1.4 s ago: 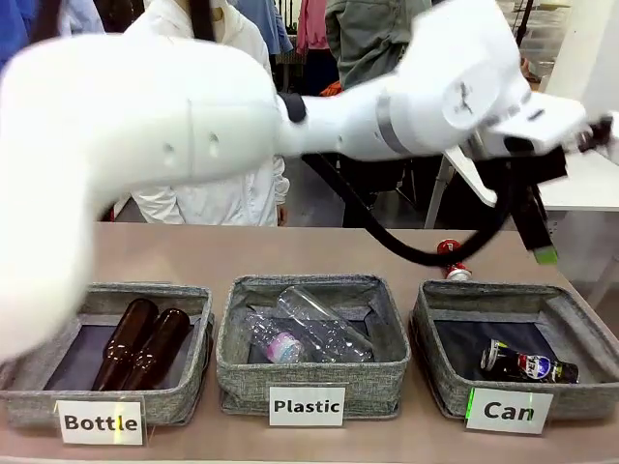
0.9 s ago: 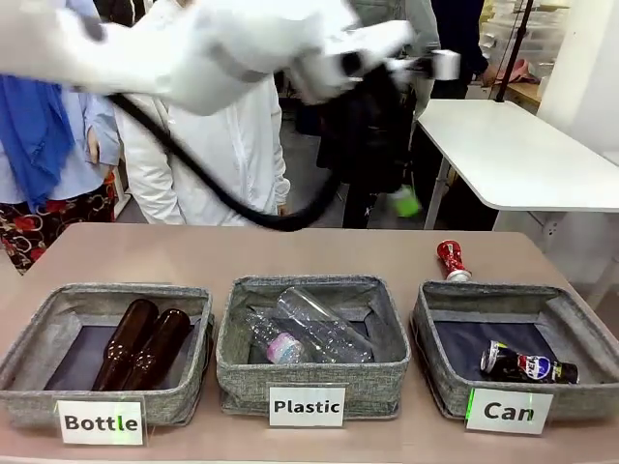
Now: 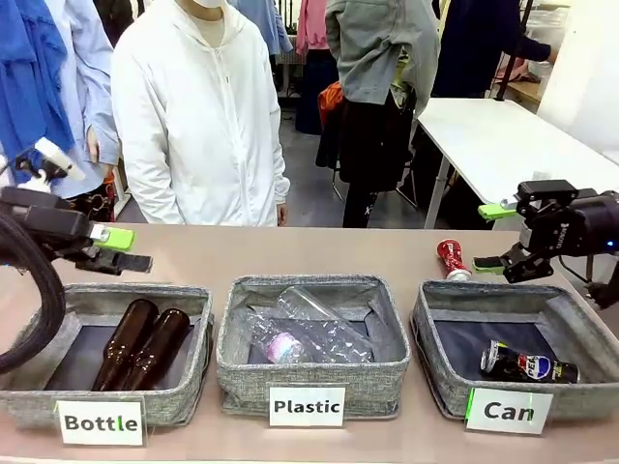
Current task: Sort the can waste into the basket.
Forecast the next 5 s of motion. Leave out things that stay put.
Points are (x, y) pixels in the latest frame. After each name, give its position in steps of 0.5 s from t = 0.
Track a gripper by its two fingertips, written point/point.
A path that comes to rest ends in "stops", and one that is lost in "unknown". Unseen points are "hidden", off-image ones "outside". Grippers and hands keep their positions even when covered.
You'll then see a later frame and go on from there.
robot's right gripper: (474, 265)/(480, 213) (473, 266)/(479, 215) (473, 266)/(479, 215) (487, 267)/(474, 227) (535, 261)/(495, 240) (524, 266)/(481, 251) (507, 233)/(465, 224) (483, 256)/(443, 250) (469, 271)/(430, 266) (459, 272)/(438, 270) (457, 278)/(440, 277)

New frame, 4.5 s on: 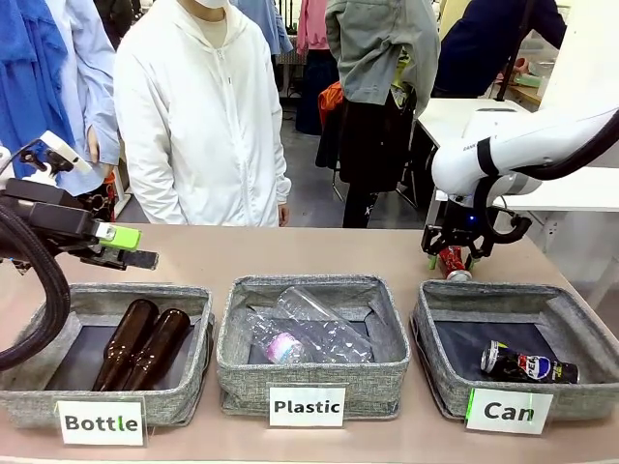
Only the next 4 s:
crushed red can: (453, 261) (451, 262) (454, 260) (478, 215) (521, 246) (557, 285) (542, 311) (519, 330) (522, 339)
robot's right gripper: (459, 272)/(438, 270) (457, 278)/(440, 277) (459, 277)/(446, 276) (482, 227)/(468, 228) (522, 265)/(517, 273) (559, 291)/(572, 303) (543, 283)/(580, 312) (540, 279)/(580, 313) (507, 278)/(525, 294)

